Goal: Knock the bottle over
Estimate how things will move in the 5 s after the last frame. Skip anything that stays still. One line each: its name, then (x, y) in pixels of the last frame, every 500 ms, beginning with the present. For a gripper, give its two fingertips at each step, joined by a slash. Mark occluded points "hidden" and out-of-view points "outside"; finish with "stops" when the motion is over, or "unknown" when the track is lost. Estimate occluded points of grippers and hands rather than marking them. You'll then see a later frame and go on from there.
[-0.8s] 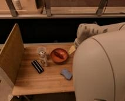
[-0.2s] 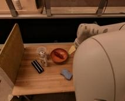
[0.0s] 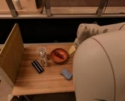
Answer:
robot's right gripper: (80, 49)/(70, 56) (80, 49)/(70, 56) (78, 51)/(71, 55) (75, 52)/(74, 53) (75, 52)/(74, 53) (74, 52)/(74, 53) (74, 52)/(74, 53) (70, 51)/(70, 51) (70, 50)/(70, 51) (70, 50)/(70, 51) (73, 44)/(73, 45)

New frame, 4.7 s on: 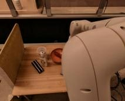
robot's right gripper: (70, 50)/(70, 50) (74, 40)/(73, 40) (71, 35)/(70, 35) (73, 36)/(72, 37) (59, 38)/(58, 38) (49, 43)/(49, 44) (48, 46)/(48, 46) (47, 47)/(47, 48) (38, 51)/(38, 52) (32, 57)/(32, 57) (35, 57)/(35, 57)

